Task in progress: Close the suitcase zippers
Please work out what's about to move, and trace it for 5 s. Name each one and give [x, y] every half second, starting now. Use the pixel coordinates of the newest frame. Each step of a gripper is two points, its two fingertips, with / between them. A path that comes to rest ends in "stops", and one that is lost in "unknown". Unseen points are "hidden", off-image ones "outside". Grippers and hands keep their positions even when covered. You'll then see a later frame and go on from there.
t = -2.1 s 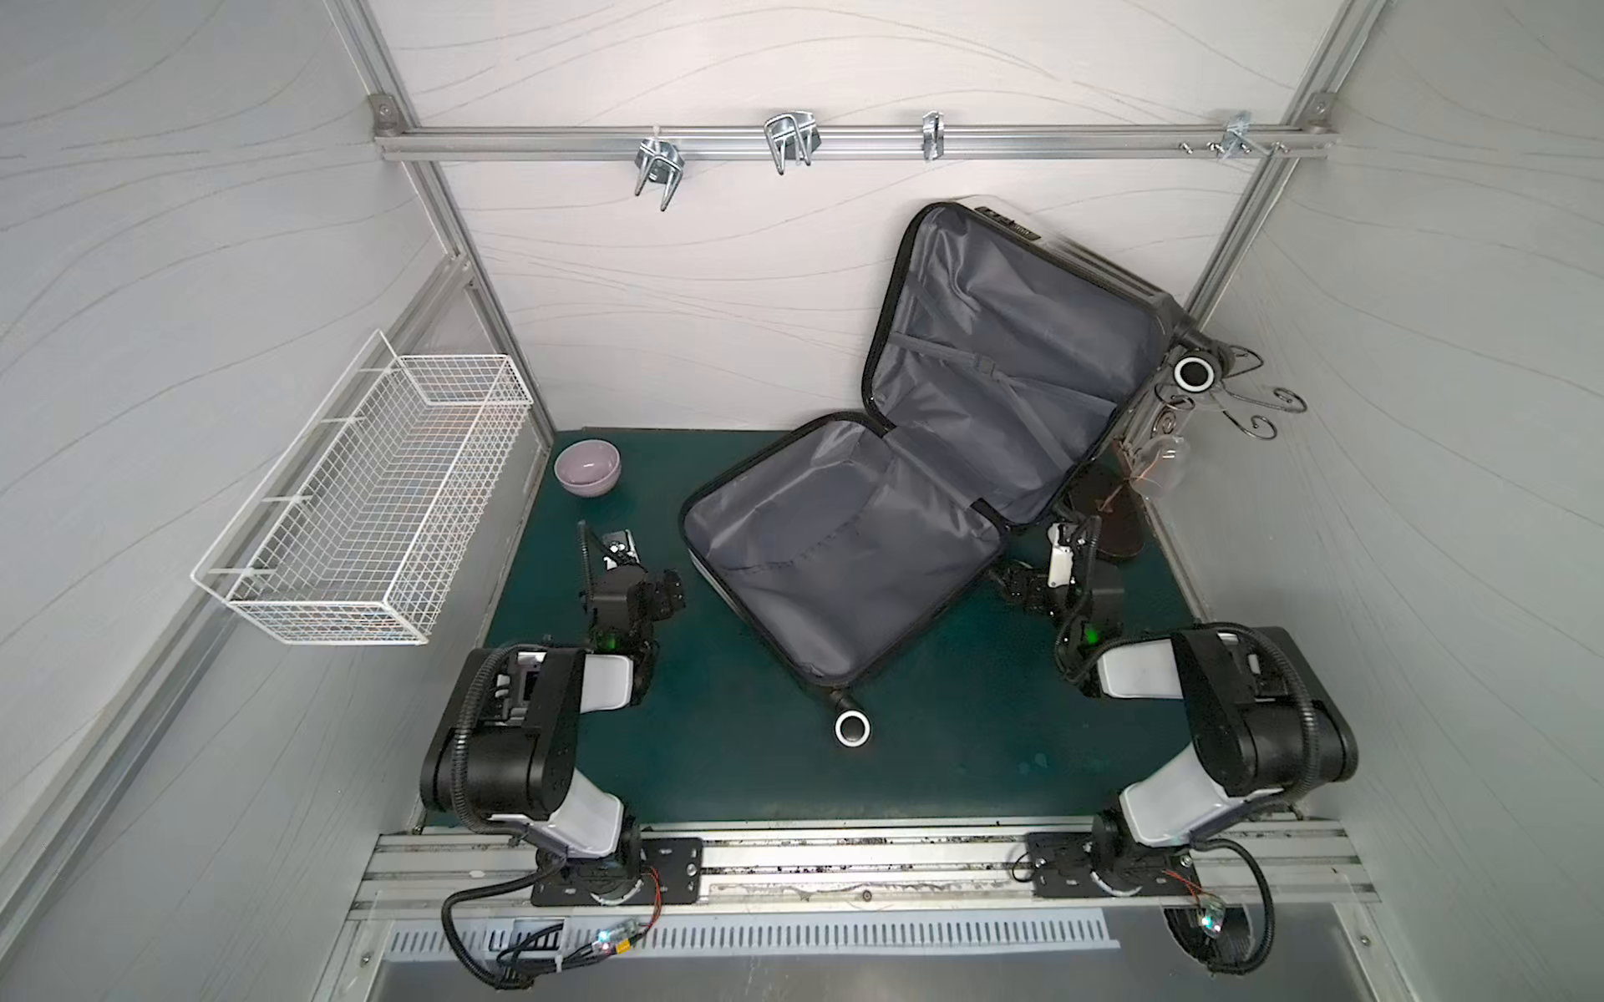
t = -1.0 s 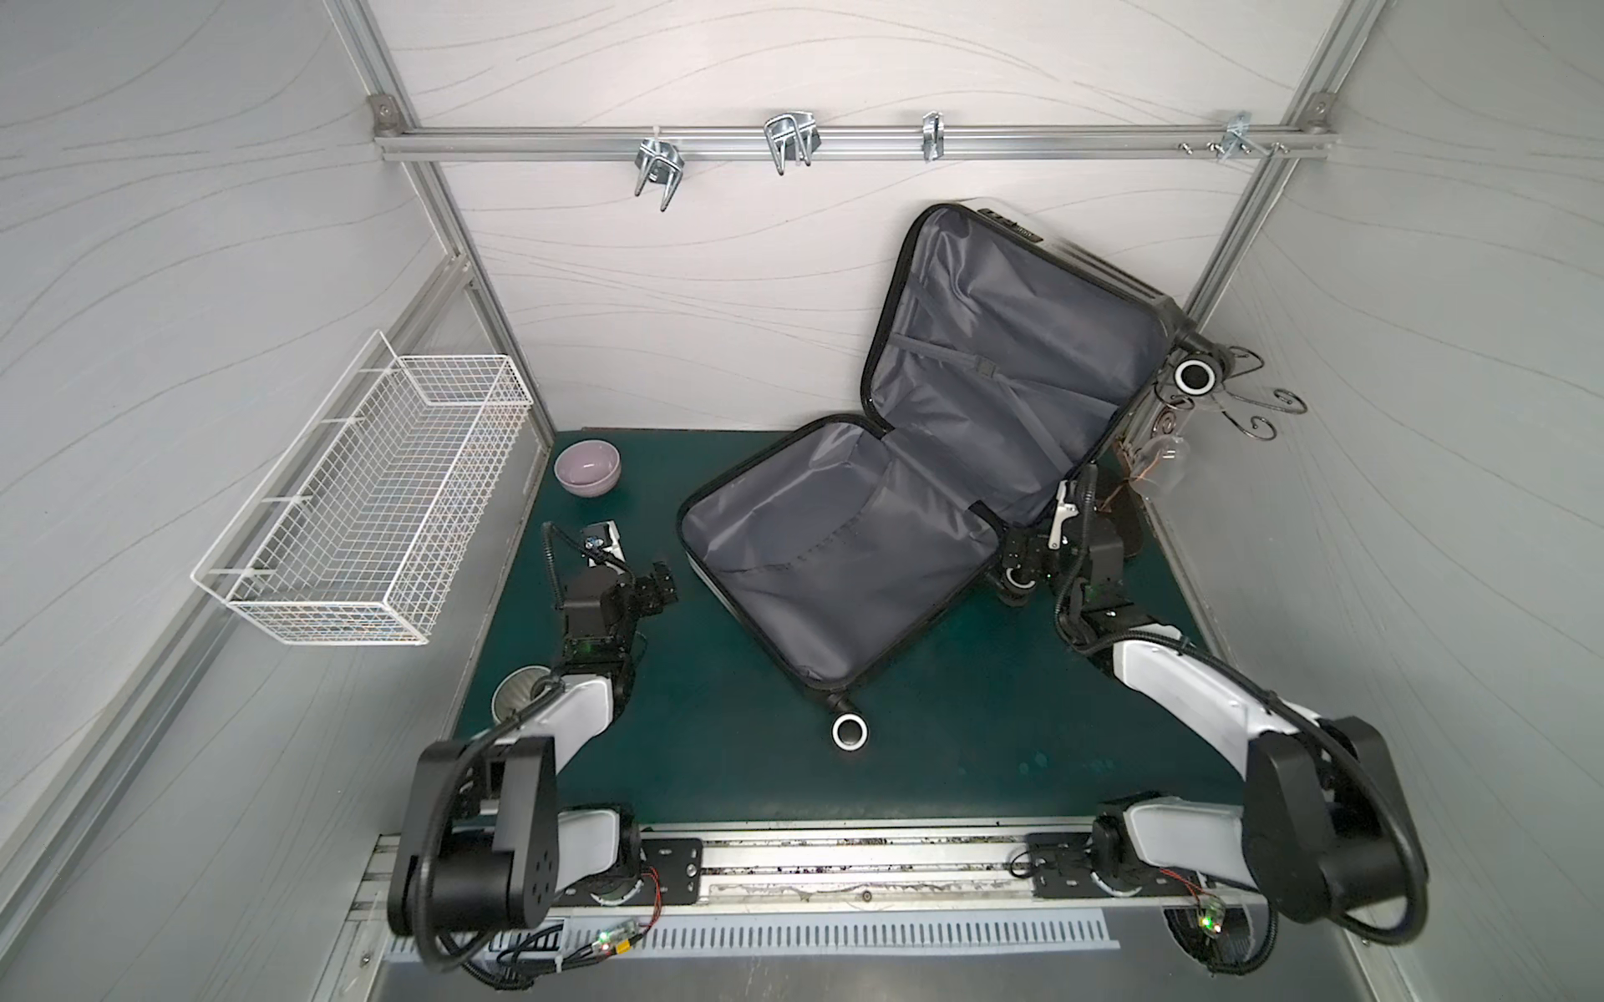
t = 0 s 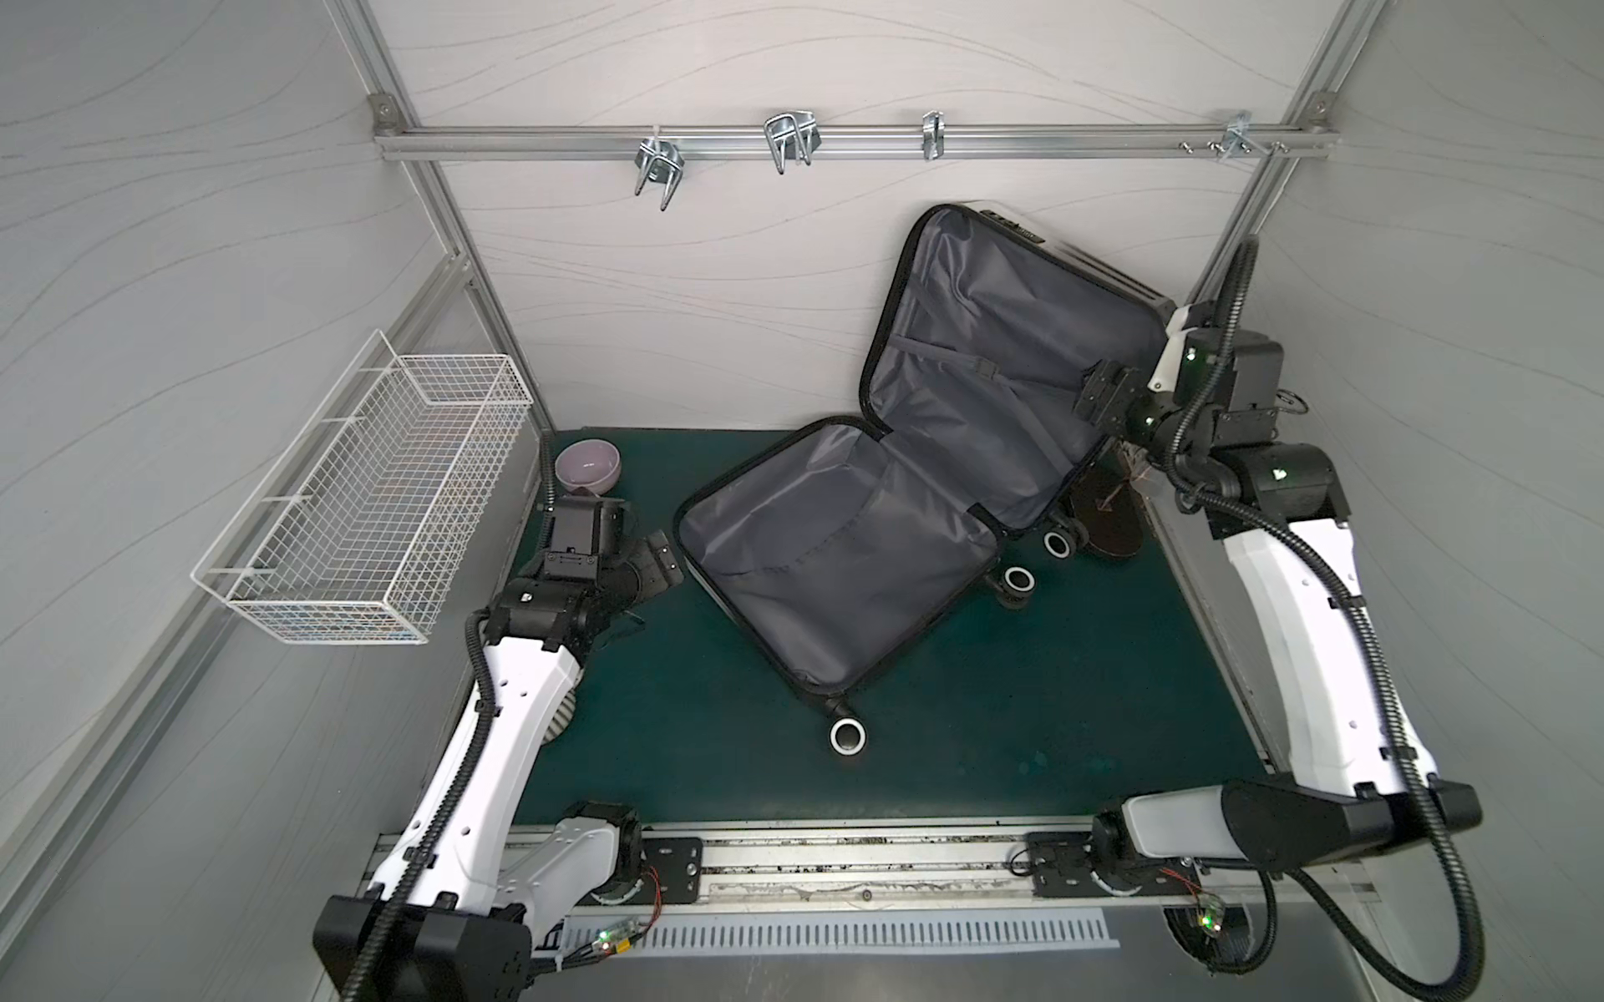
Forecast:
silver and black suitcase: [925, 458] [925, 458] [919, 469] [910, 486] [881, 494] [850, 504] [852, 502] [854, 501] [843, 492] stops
left gripper: [672, 539]/[687, 579] [698, 579]/[711, 611] [723, 609]/[733, 632] [741, 630]/[749, 648] [770, 619]/[777, 638] [799, 606]/[807, 626] [772, 586]/[782, 611] [745, 567]/[757, 595] [721, 563]/[733, 593] [722, 593]/[735, 622] [733, 613]/[746, 641]
right gripper: [1093, 371]/[1080, 411] [1171, 340]/[1159, 380] [1142, 355]/[1133, 394] [1115, 371]/[1103, 411] [1046, 429]/[1040, 469] [972, 488]/[972, 529] [984, 524]/[983, 562] [995, 559]/[993, 595] [911, 605]/[915, 640] [875, 593]/[885, 630] [873, 573]/[885, 609]

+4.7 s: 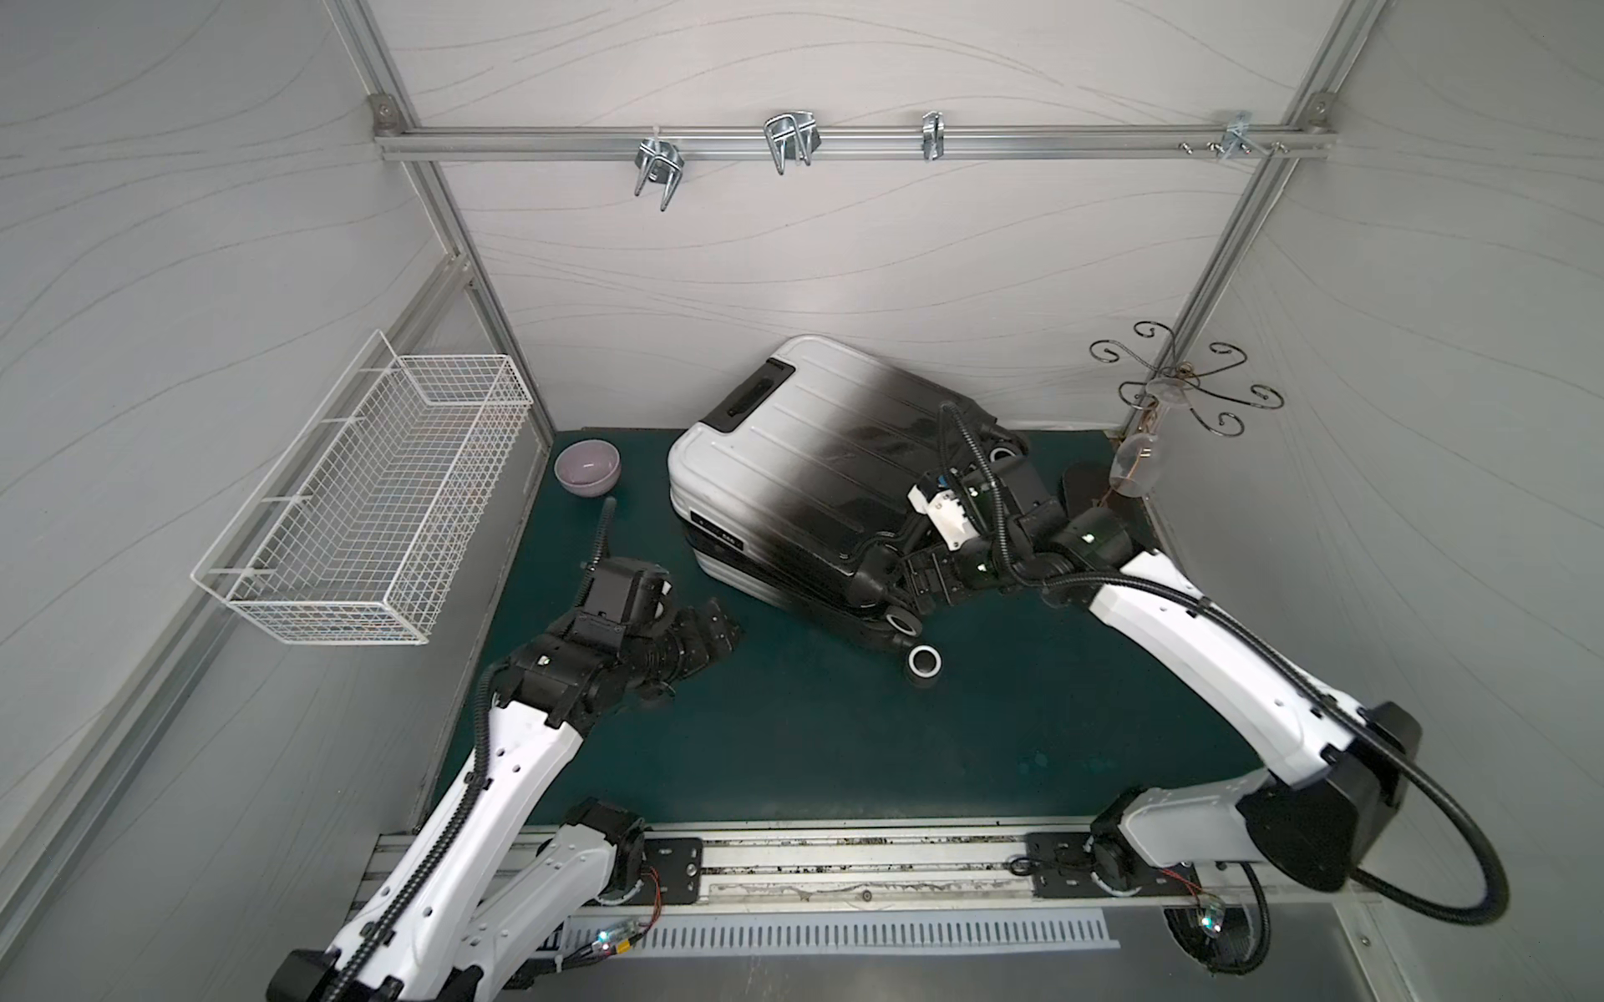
left gripper: [729, 611]/[742, 639] [736, 614]/[748, 642] [736, 615]/[748, 643] [733, 616]/[746, 642] [738, 620]/[750, 644] [747, 620]/[757, 640] [735, 577]/[745, 597] [726, 546]/[737, 568] [699, 545]/[713, 571] [701, 550]/[718, 592] [775, 607]/[784, 654]
right gripper: [890, 571]/[902, 609] [862, 574]/[874, 609] [841, 562]/[854, 598] [822, 550]/[835, 591] [815, 552]/[830, 594] [837, 549]/[851, 589] [809, 541]/[825, 583] [826, 554]/[842, 594] [801, 594]/[818, 634] [879, 536]/[888, 580] [954, 517]/[964, 558]

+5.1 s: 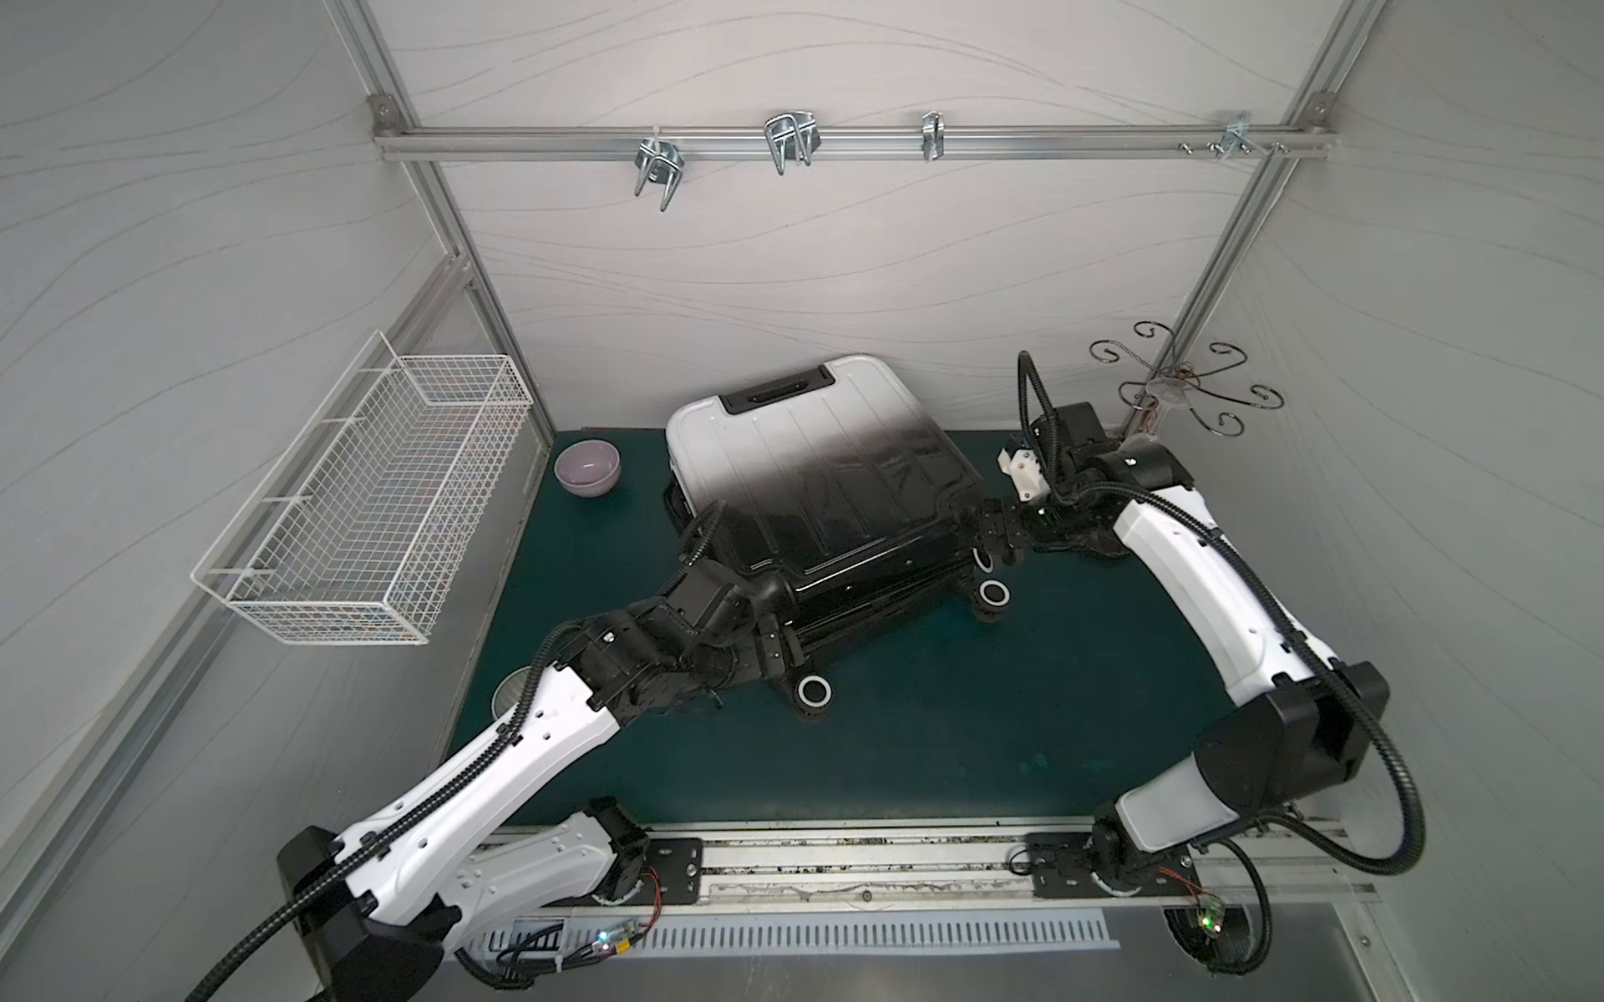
silver and black suitcase: [822, 511] [814, 509] [806, 513] [792, 509] [787, 509] [787, 509] [785, 509] [764, 493] stops
left gripper: [792, 621]/[799, 669] [777, 605]/[786, 649] [744, 577]/[753, 625] [730, 560]/[740, 614] [899, 628]/[889, 667] [940, 628]/[923, 655] [932, 628]/[906, 659] [897, 584]/[860, 599] [897, 596]/[860, 606] stops
right gripper: [967, 516]/[977, 556] [941, 524]/[951, 561] [911, 544]/[921, 581] [929, 550]/[939, 579] [982, 581]/[986, 603] [987, 603]/[991, 621] [981, 602]/[986, 622] [950, 624]/[965, 656] [897, 614]/[912, 644] [885, 609]/[897, 634] [881, 613]/[894, 640]

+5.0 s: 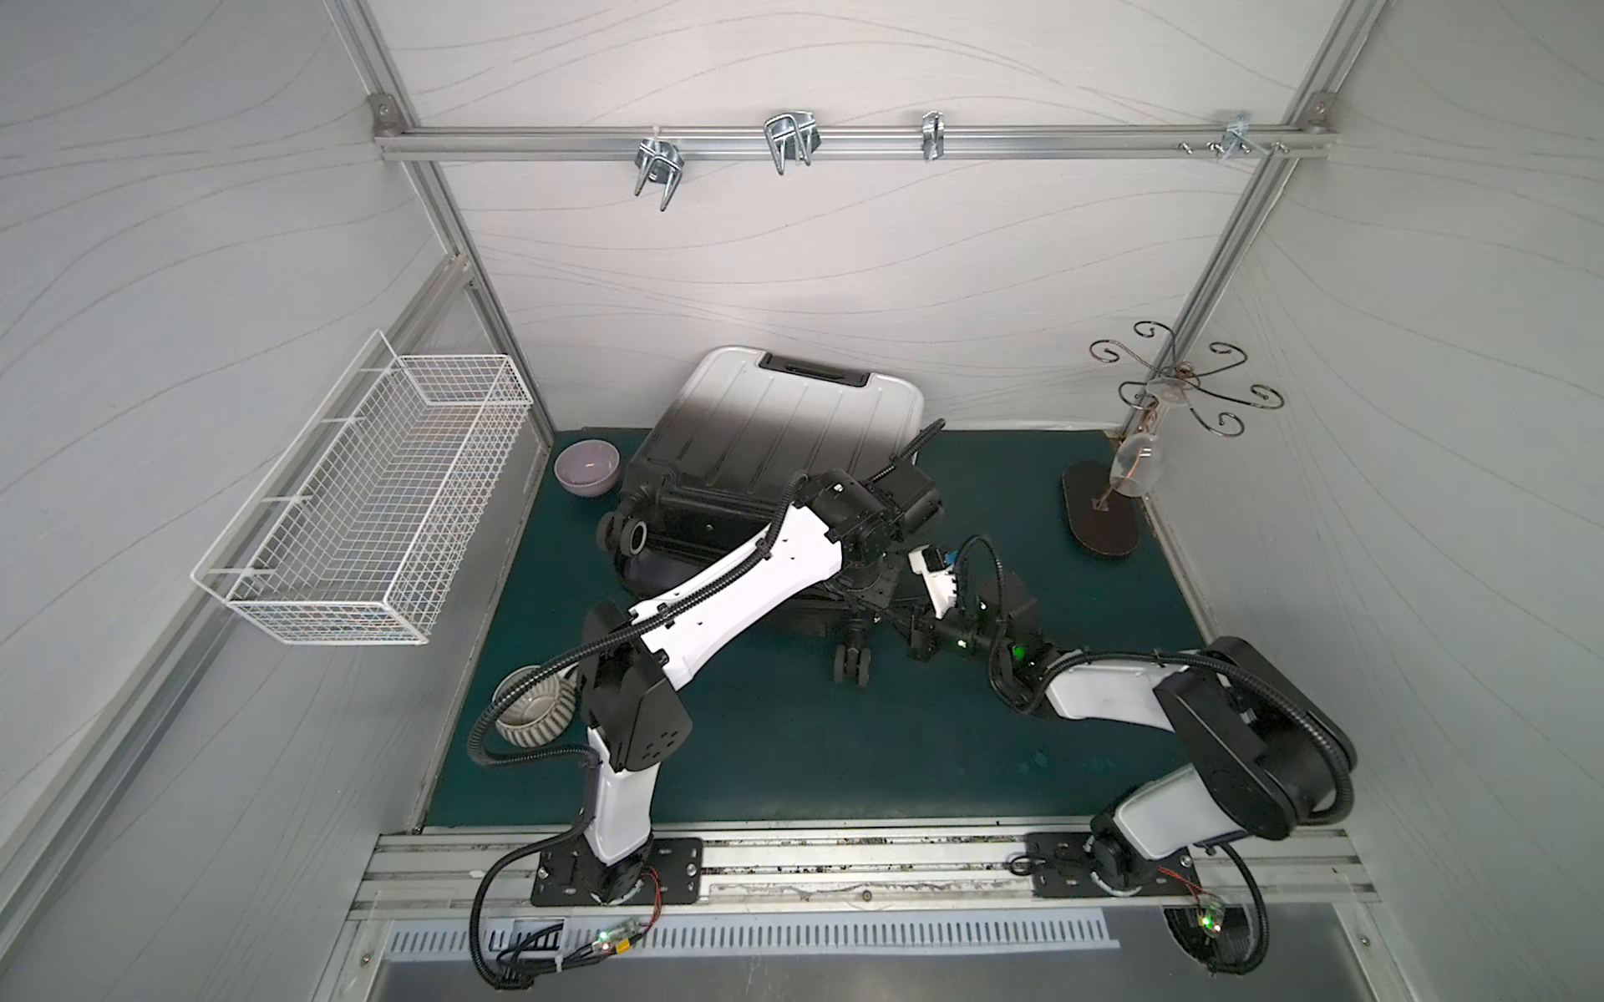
silver and black suitcase: [769, 491] [777, 498] [800, 501] [811, 501] [814, 499] [819, 500] [827, 505] [862, 511] [905, 511] stops
left gripper: [892, 596]/[857, 606] [900, 601]/[865, 611] [933, 592]/[895, 602] [736, 528]/[733, 580] [710, 527]/[710, 575] [710, 534]/[710, 579] [718, 535]/[718, 581] [766, 539]/[759, 591] [831, 575]/[819, 626] [816, 630]/[813, 664] [835, 607]/[832, 660]
right gripper: [882, 611]/[895, 639] [865, 636]/[877, 664] [891, 636]/[896, 669] [902, 636]/[904, 669] [909, 635]/[911, 667] [919, 627]/[921, 661] [925, 621]/[930, 656] [883, 628]/[894, 663] [832, 638]/[846, 671] [820, 650]/[838, 683] [846, 651]/[862, 682]

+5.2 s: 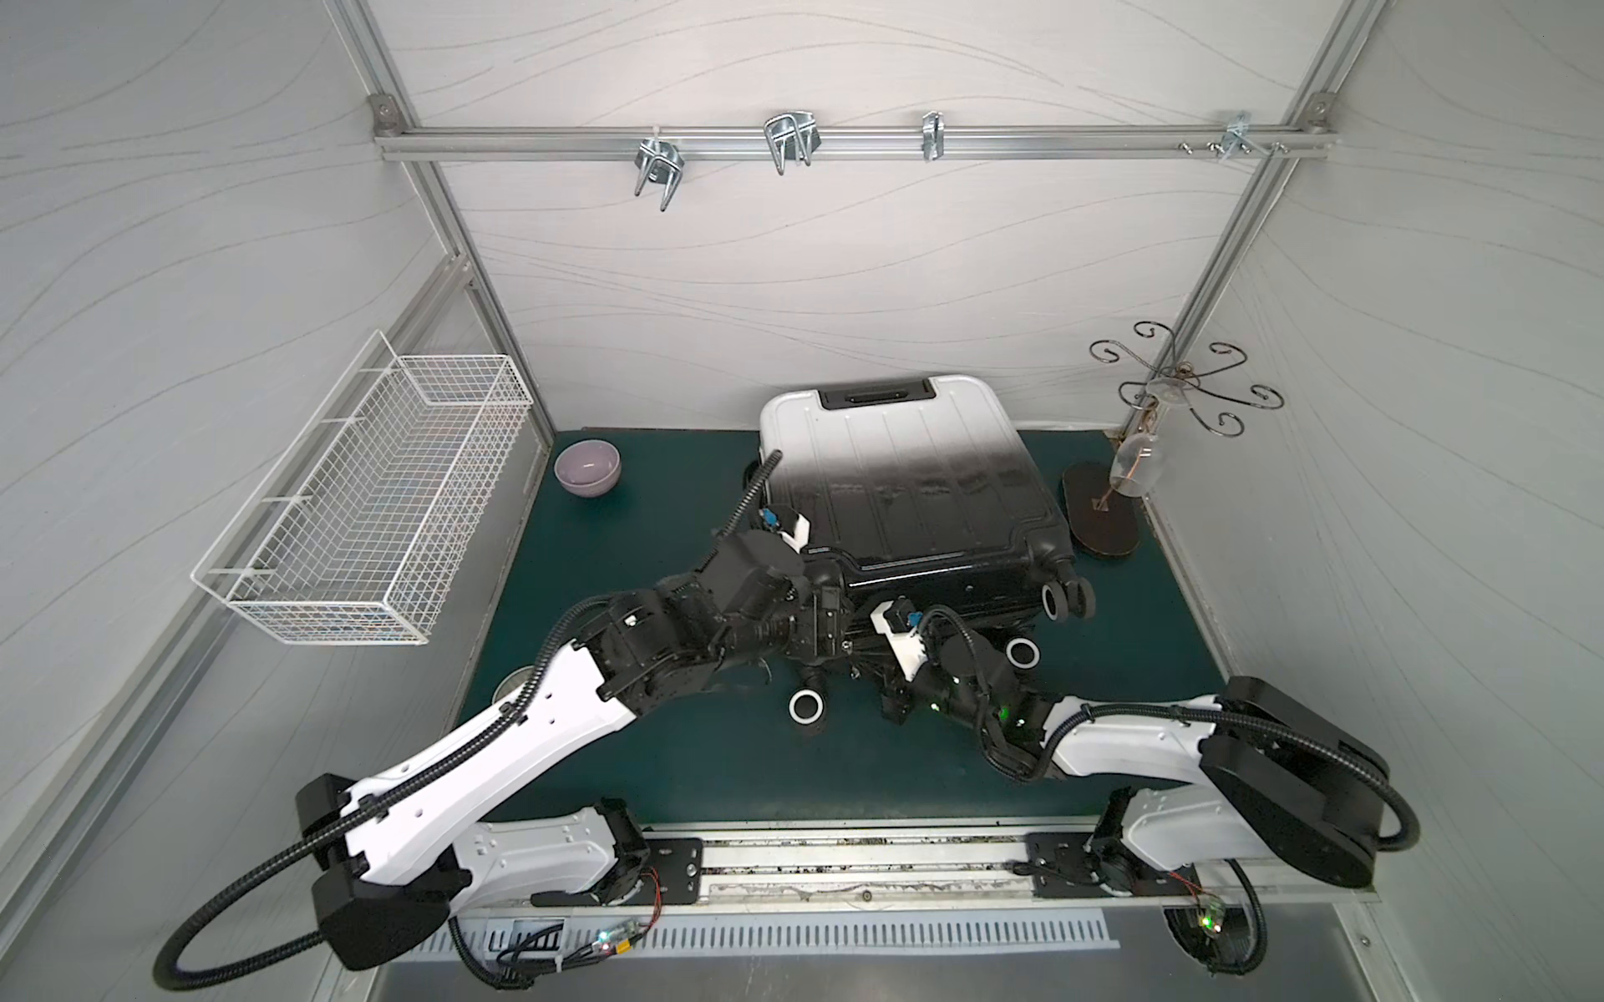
left gripper: [845, 594]/[842, 656] [817, 634]/[815, 679] [752, 674]/[752, 716] [739, 673]/[739, 715] [747, 679]/[747, 719] [793, 687]/[797, 717] [798, 653]/[825, 666] [811, 654]/[844, 664] [801, 640]/[829, 652] [800, 625]/[828, 636] [804, 611]/[831, 619]
right gripper: [860, 651]/[875, 681] [849, 636]/[864, 670] [822, 609]/[835, 661] [777, 617]/[788, 662] [779, 609]/[794, 654] [790, 588]/[805, 631] [800, 576]/[813, 616] [796, 554]/[808, 596] [788, 543]/[803, 585] [784, 533]/[799, 576] [780, 523]/[795, 566]

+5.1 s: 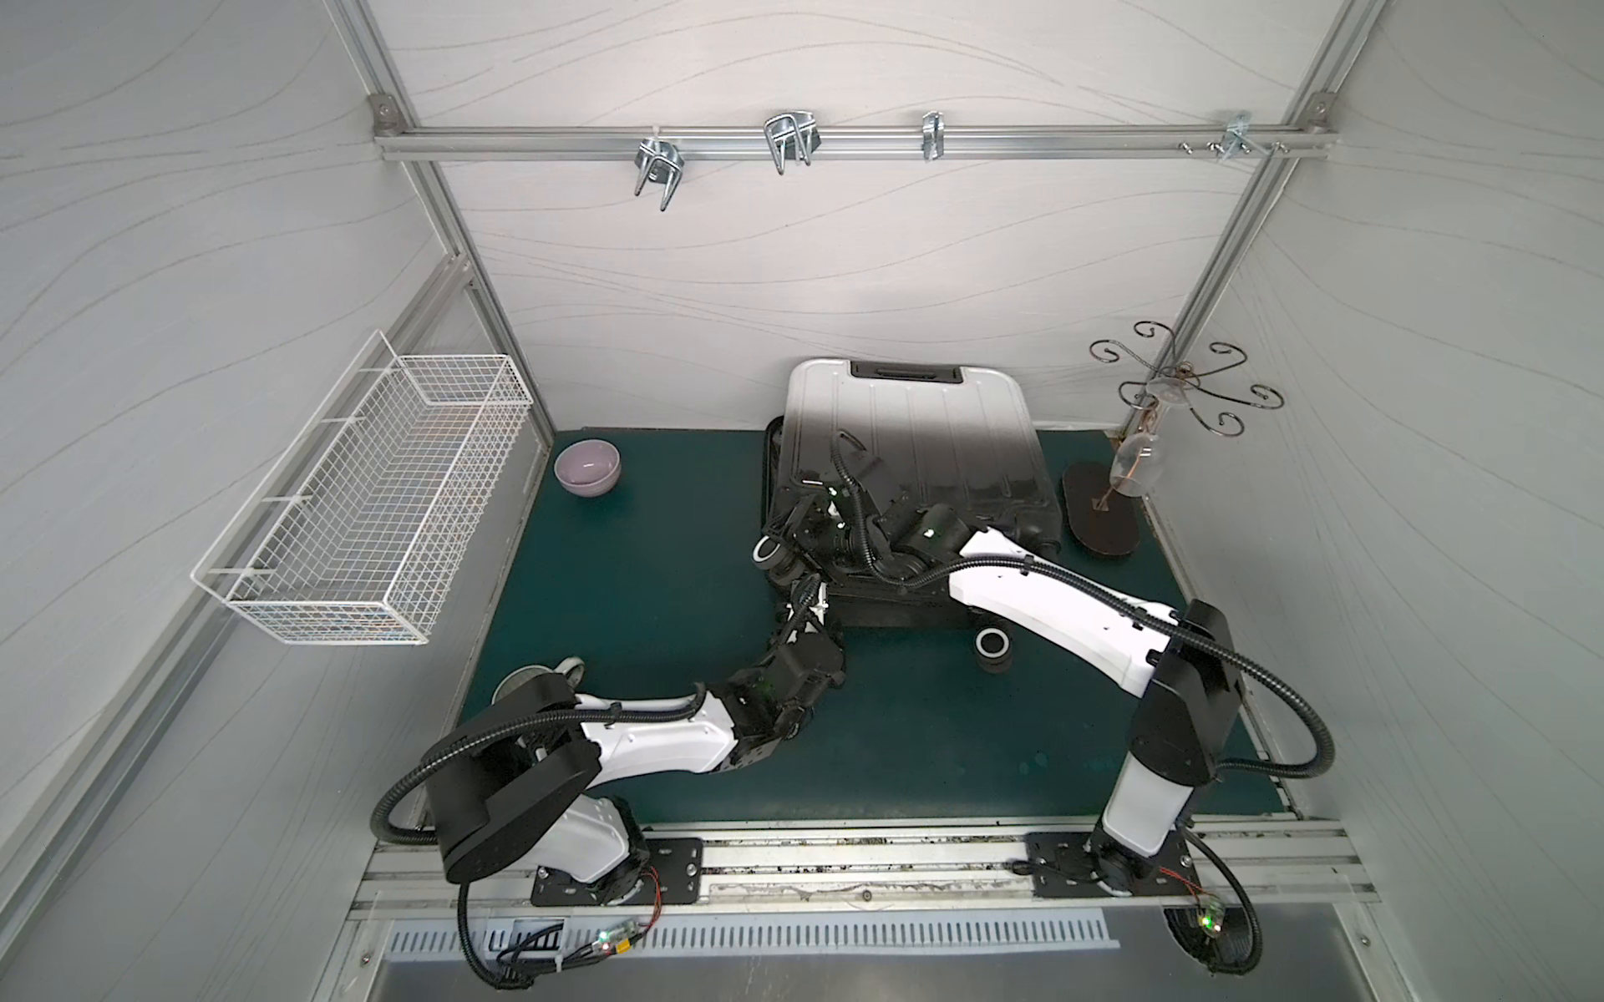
silver and black suitcase: [912, 496] [924, 507] [936, 518] [947, 529] [927, 537] [907, 544] [893, 539] [844, 518] [838, 517] stops
left gripper: [805, 609]/[832, 616] [783, 596]/[803, 615] [761, 584]/[774, 615] [739, 571]/[744, 614] [715, 496]/[724, 534] [719, 439]/[725, 471] [744, 459]/[748, 484] [746, 505]/[755, 539] [806, 563]/[807, 605] [866, 621]/[859, 671] [897, 651]/[887, 706]
right gripper: [779, 521]/[794, 564] [804, 553]/[820, 595] [830, 584]/[846, 627] [855, 616]/[872, 659] [916, 631]/[931, 679] [976, 615]/[988, 663] [1001, 532]/[1011, 572] [963, 502]/[973, 539] [955, 530]/[964, 569] [947, 559]/[955, 598] [942, 574]/[950, 614]

